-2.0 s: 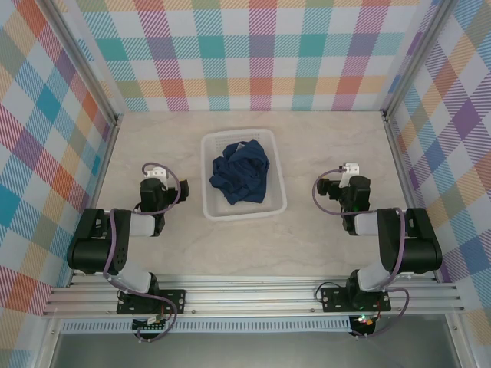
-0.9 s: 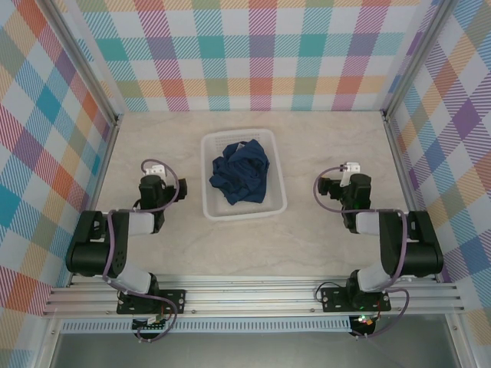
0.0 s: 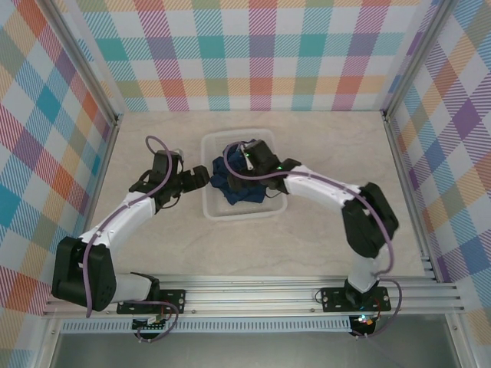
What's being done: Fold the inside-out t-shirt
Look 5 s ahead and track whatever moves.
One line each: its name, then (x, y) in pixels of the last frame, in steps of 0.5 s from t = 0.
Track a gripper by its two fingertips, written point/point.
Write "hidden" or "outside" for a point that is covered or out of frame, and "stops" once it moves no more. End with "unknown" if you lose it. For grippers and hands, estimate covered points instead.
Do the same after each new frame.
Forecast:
navy blue t-shirt: (241, 172) (240, 173) (252, 150) (271, 156) (290, 163) (310, 169) (293, 179) (293, 179) (293, 179) (293, 179) (232, 178)
white plastic basket: (243, 175) (243, 175) (242, 172) (220, 160) (198, 149) (176, 138) (155, 136) (117, 136) stops
robot's left gripper: (181, 182)/(203, 175) (181, 187)/(199, 180) (205, 172)/(209, 170) (176, 150)/(179, 149) (137, 140)/(147, 139) (199, 123)/(217, 124) (202, 133)/(218, 138) (149, 146)/(165, 151) (204, 158)/(221, 156) (261, 178)/(262, 178) (194, 107)/(194, 107)
robot's right gripper: (235, 179)/(259, 171) (243, 169)/(243, 169) (261, 134)/(262, 133) (288, 135)/(290, 134) (302, 141)/(304, 141) (310, 144)/(312, 144) (285, 156)/(304, 155) (284, 168)/(302, 167) (301, 177)/(321, 178) (317, 187)/(317, 187) (347, 109)/(347, 109)

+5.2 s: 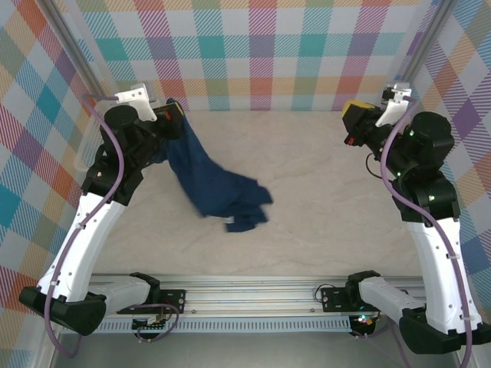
navy blue t-shirt: (207, 177) (193, 194) (208, 182) (223, 171) (233, 172) (241, 182) (249, 192) (252, 195) (251, 195) (250, 186) (235, 174)
robot's left gripper: (176, 105)/(176, 105) (188, 116)/(189, 116) (185, 116)/(185, 116) (166, 114)/(166, 114) (169, 119)/(170, 119) (160, 146)/(175, 142) (199, 197)/(218, 192) (258, 228)/(279, 229) (269, 227)/(286, 231) (263, 226)/(263, 226) (180, 126)/(181, 126)
robot's right gripper: (346, 103)/(346, 103) (244, 193)/(255, 190) (206, 243)/(215, 240) (277, 160)/(277, 160) (320, 139)/(320, 139) (295, 150)/(295, 150) (246, 180)/(254, 182) (318, 173)/(334, 178) (323, 183)/(332, 186) (332, 176)/(332, 176) (362, 104)/(363, 104)

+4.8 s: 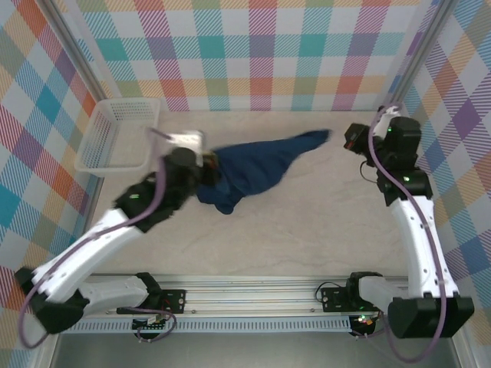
navy blue t-shirt: (250, 166) (212, 186) (215, 196) (219, 190) (223, 184) (236, 181) (255, 179) (257, 135) (254, 120) (257, 193) (259, 198)
robot's left gripper: (213, 156)/(213, 156) (200, 133)/(200, 133) (203, 155)/(203, 155) (187, 158)/(187, 158) (182, 160)/(183, 160) (185, 128)/(186, 128) (170, 140)/(170, 140) (160, 29)/(160, 29) (186, 131)/(186, 131) (198, 239)/(211, 237) (208, 190)/(228, 185)
robot's right gripper: (350, 127)/(350, 127) (336, 106)/(340, 107) (229, 218)/(243, 216) (221, 215)/(229, 215) (227, 207)/(227, 207) (323, 100)/(324, 100) (329, 136)/(329, 136) (340, 3)/(340, 3) (332, 114)/(332, 114) (315, 223)/(327, 229) (288, 184)/(302, 188)

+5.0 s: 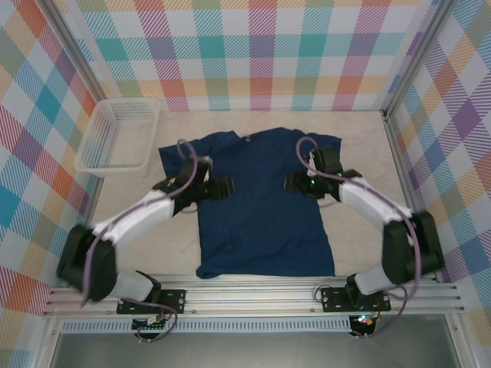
navy blue t-shirt: (259, 198) (259, 198) (259, 180) (261, 173) stops
robot's left gripper: (207, 191)/(227, 186) (213, 167)/(230, 162) (214, 148)/(231, 143) (233, 176)/(250, 181) (268, 238)/(272, 250) (269, 237)/(270, 239) (270, 225)/(270, 225) (270, 219)/(270, 219) (266, 227)/(268, 230) (265, 225)/(269, 230) (263, 221)/(266, 225)
robot's right gripper: (289, 185)/(302, 189) (283, 157)/(294, 161) (280, 132)/(289, 138) (289, 159)/(302, 163) (312, 191)/(326, 196) (312, 192)/(327, 197) (313, 196)/(327, 201) (303, 210)/(316, 214) stops

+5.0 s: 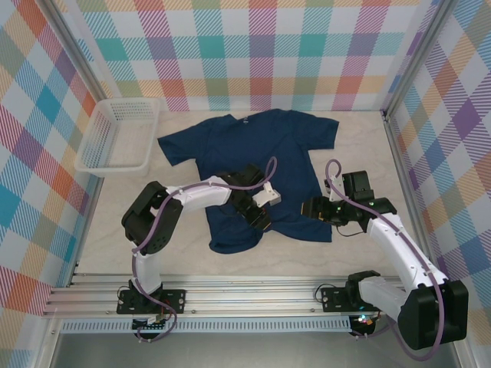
robot's left gripper: (263, 221)/(266, 225) (256, 226)/(261, 231) (247, 230)/(253, 236) (245, 233)/(253, 243) (247, 231)/(253, 239) (254, 227)/(254, 227) (251, 222)/(251, 222) (249, 219)/(250, 219) (249, 218)/(249, 218) (250, 221)/(255, 225) (247, 221)/(258, 229)
robot's right gripper: (303, 210)/(316, 214) (303, 211)/(316, 215) (302, 211)/(316, 215) (302, 211)/(316, 215) (303, 211)/(316, 215) (303, 210)/(316, 214) (277, 228)/(290, 226) (264, 221)/(279, 213) (265, 214)/(265, 214) (273, 210)/(273, 210) (279, 216)/(279, 216)

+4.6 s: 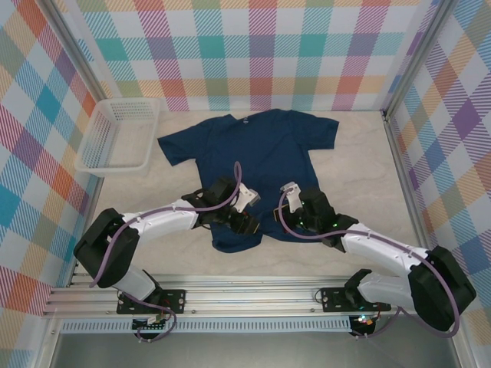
navy blue t-shirt: (259, 173) (259, 173) (259, 173) (259, 173) (259, 172) (258, 170) (257, 167) (256, 165) stops
robot's left gripper: (250, 221)/(256, 226) (247, 221)/(260, 230) (254, 222)/(264, 229) (260, 222)/(261, 223) (261, 202)/(261, 202) (257, 191)/(258, 191) (254, 180)/(255, 180) (255, 180)/(255, 180) (255, 178)/(256, 178) (245, 174)/(245, 174) (255, 173)/(255, 173)
robot's right gripper: (275, 212)/(275, 212) (279, 216)/(279, 216) (285, 216)/(285, 216) (287, 222)/(287, 222) (257, 238)/(261, 235) (247, 208)/(249, 206) (258, 196)/(261, 195) (254, 185)/(257, 184) (249, 174)/(257, 173) (250, 183)/(260, 182) (243, 165)/(253, 166)

